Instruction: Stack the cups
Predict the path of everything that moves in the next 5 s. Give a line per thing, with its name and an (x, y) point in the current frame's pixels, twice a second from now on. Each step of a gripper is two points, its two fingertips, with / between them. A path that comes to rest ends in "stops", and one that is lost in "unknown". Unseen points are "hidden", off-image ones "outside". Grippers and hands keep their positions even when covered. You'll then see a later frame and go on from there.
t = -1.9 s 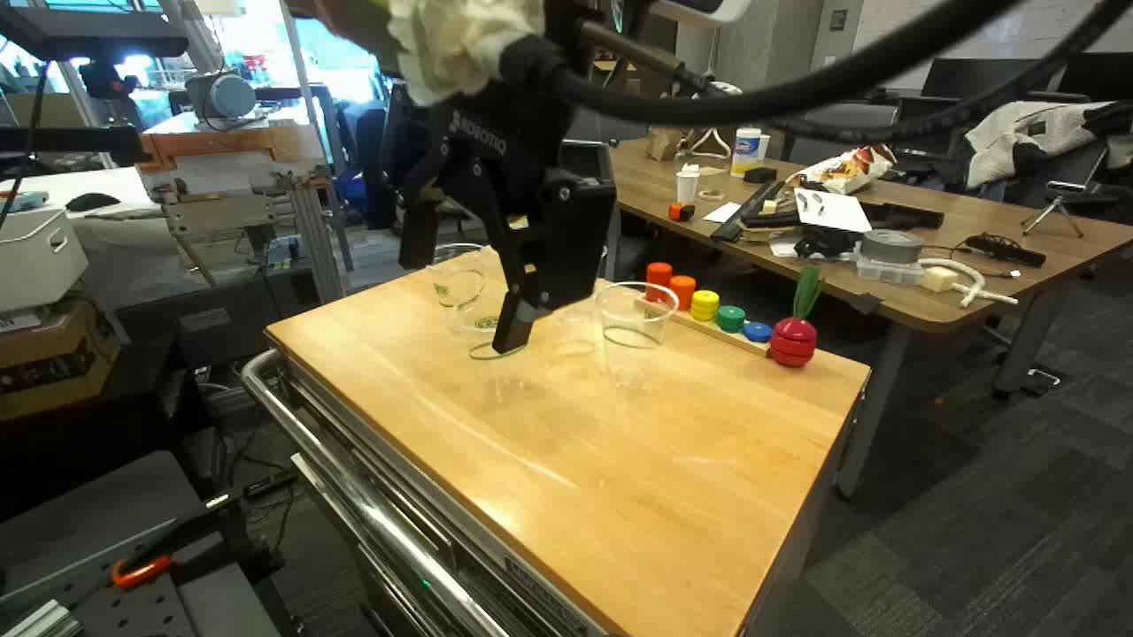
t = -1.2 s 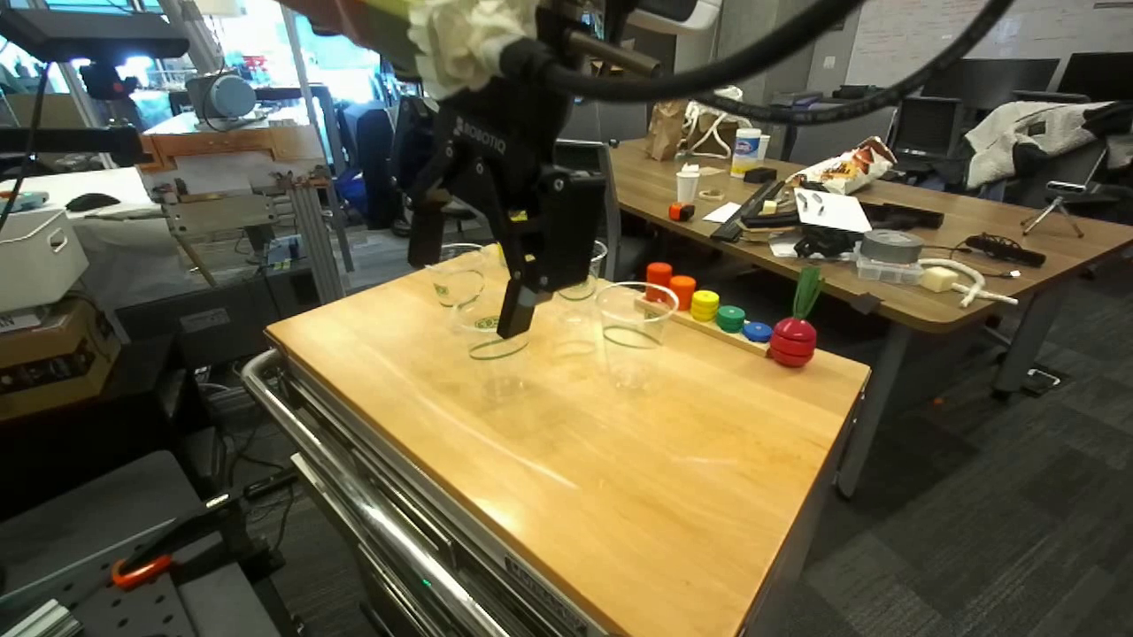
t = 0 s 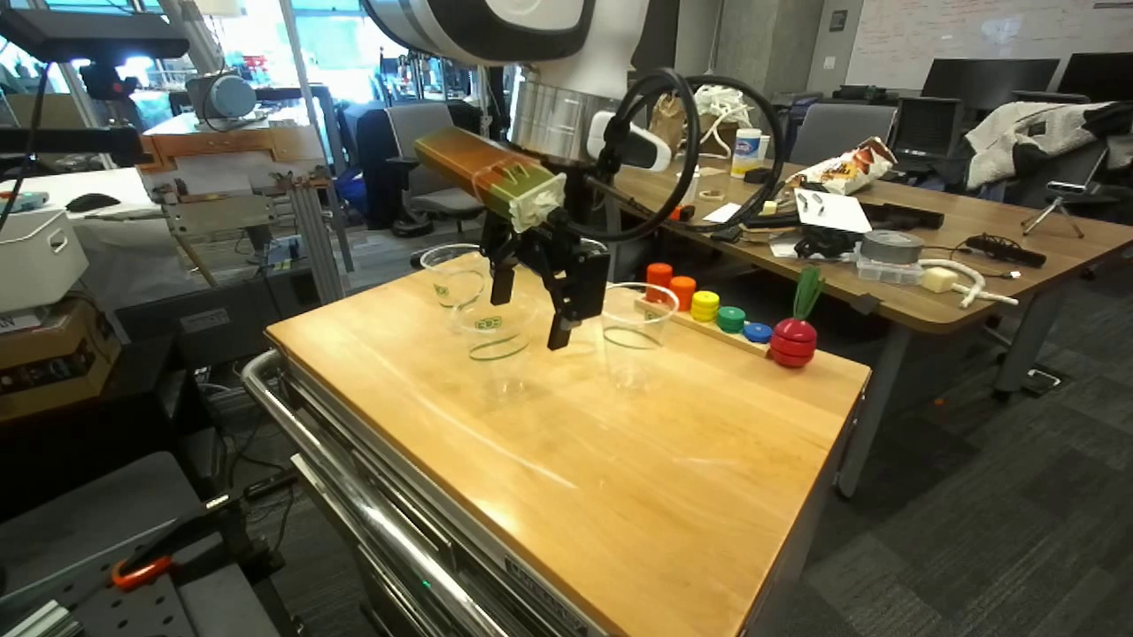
clear plastic cup: (498, 349) (496, 351) (497, 353) (488, 337) (514, 250) (586, 173) (643, 200) (643, 205) (642, 243) (641, 284) (639, 315)
gripper: (556, 348)/(502, 308) (534, 373)/(503, 349) (525, 355)/(522, 352) (509, 355)/(506, 352) (534, 253)/(531, 250) (614, 170)/(610, 168) (671, 192)/(667, 190) (676, 196)/(672, 194) (669, 237)/(665, 235) (669, 262)/(663, 259) (694, 270)/(649, 245)

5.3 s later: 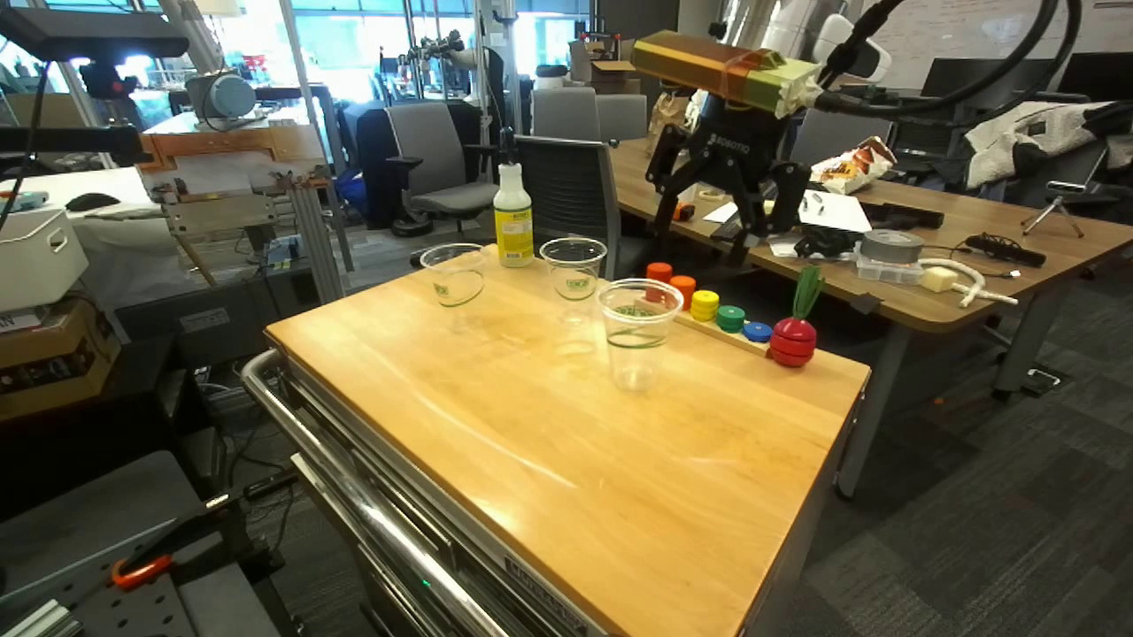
clear plastic cup: (637, 331) (637, 331) (637, 331) (637, 331) (634, 331) (645, 329) (635, 297) (596, 239) (562, 192) (557, 211) (564, 222)
clear plastic cup: (637, 336) (637, 336) (637, 336) (637, 336) (634, 336) (645, 334) (635, 302) (596, 245) (562, 197) (557, 216) (564, 228)
gripper: (730, 271)/(663, 238) (741, 296)/(673, 262) (729, 315)/(661, 279) (708, 336)/(643, 299) (676, 339)/(648, 322) (667, 334)/(661, 331) (692, 288)/(687, 286) (634, 188)/(629, 186) (585, 189)/(581, 187) (580, 206)/(576, 204) (587, 220)/(583, 218)

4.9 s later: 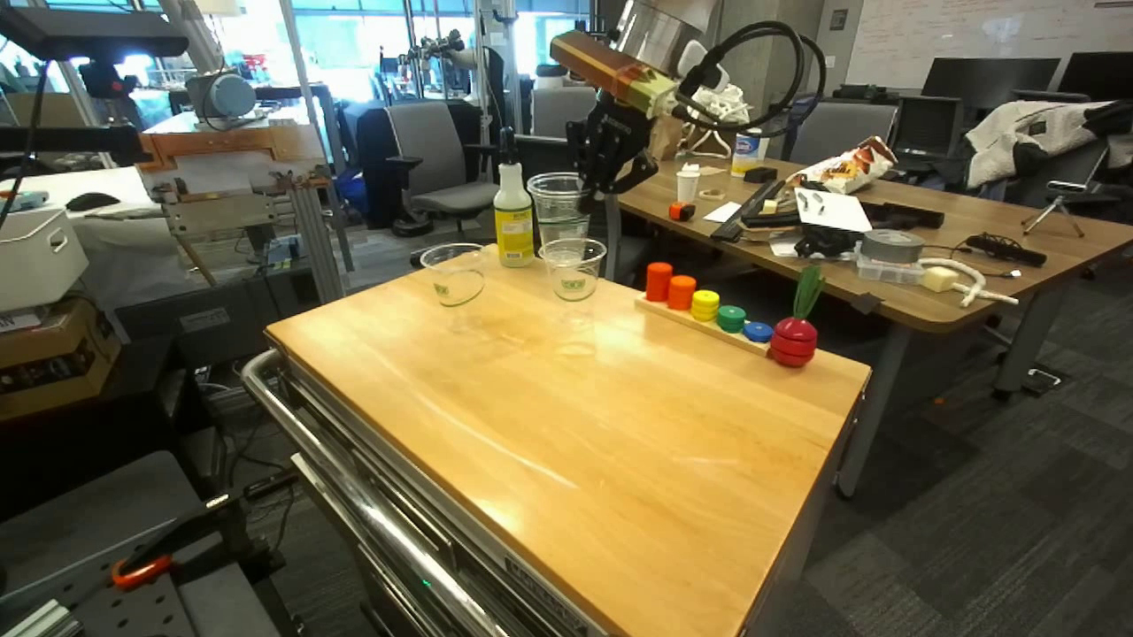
clear plastic cup: (563, 219) (569, 245) (574, 273) (574, 273) (574, 273) (588, 273) (585, 253) (545, 183) (485, 172) (437, 185) (451, 205)
clear plastic cup: (563, 225) (569, 250) (574, 276) (574, 276) (574, 276) (588, 276) (585, 258) (545, 188) (485, 177) (437, 191) (451, 211)
clear plastic cup: (574, 280) (574, 280) (574, 280) (574, 280) (574, 280) (590, 281) (586, 263) (546, 194) (485, 182) (437, 196) (451, 216)
gripper: (586, 217)/(582, 215) (599, 244)/(581, 233) (622, 249)/(574, 222) (634, 265)/(580, 239) (615, 286)/(579, 269) (614, 274)/(607, 271) (614, 260)/(610, 258) (576, 174)/(571, 171) (513, 169)/(508, 166) (467, 185)/(462, 181) (481, 203)/(476, 200)

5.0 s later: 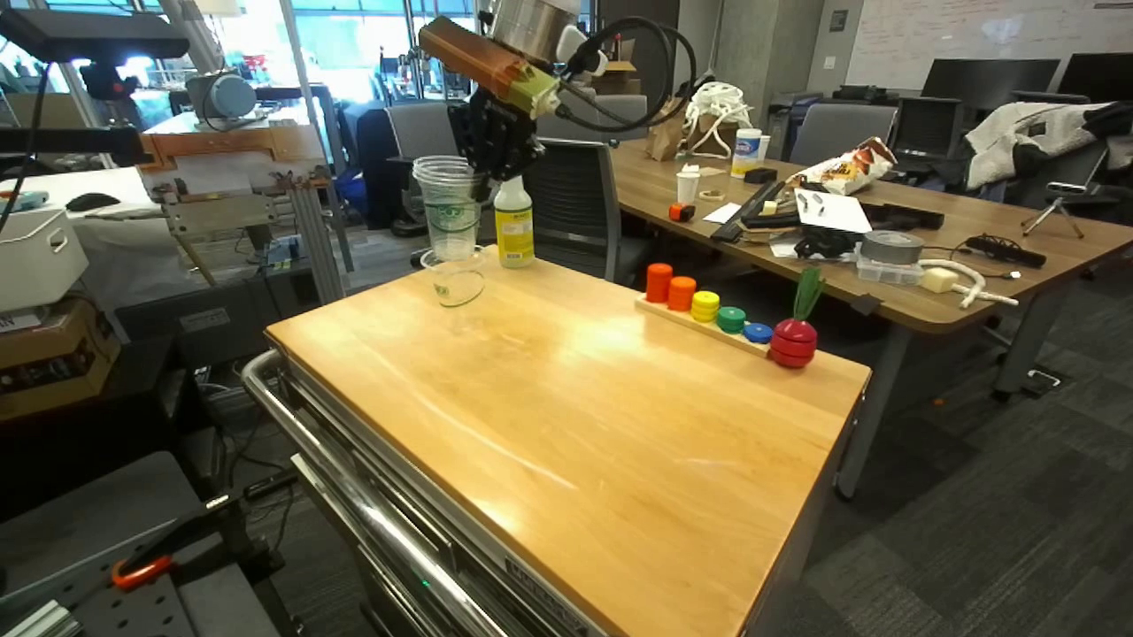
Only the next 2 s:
clear plastic cup: (451, 205) (459, 244) (467, 283) stops
clear plastic cup: (451, 211) (460, 249) (469, 287) stops
clear plastic cup: (451, 216) (460, 253) (469, 290) stops
gripper: (481, 203)/(476, 200) (488, 218)/(483, 215) (490, 240)/(463, 227) (527, 232)/(465, 210) (615, 98)/(539, 92)

